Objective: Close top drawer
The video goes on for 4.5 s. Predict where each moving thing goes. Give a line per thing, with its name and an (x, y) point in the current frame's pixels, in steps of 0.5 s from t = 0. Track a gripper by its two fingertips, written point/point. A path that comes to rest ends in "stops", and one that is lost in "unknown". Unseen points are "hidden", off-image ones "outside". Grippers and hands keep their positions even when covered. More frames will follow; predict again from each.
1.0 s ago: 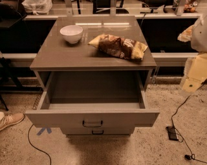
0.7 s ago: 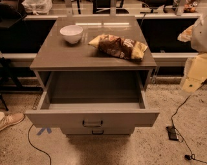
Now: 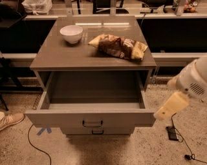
gray drawer with black handle: (93, 99) (93, 99) (93, 99) (93, 99) (93, 99) (94, 89) (94, 89) (94, 88) (94, 86) (94, 84)
robot gripper: (159, 119)/(155, 113) (146, 127)/(143, 122) (141, 134)/(138, 129) (141, 133)/(138, 128) (137, 127)/(135, 123) (133, 122)/(130, 117) (130, 118)/(128, 114) (126, 112)/(124, 108) (123, 106)/(121, 102) (119, 99)/(118, 95)

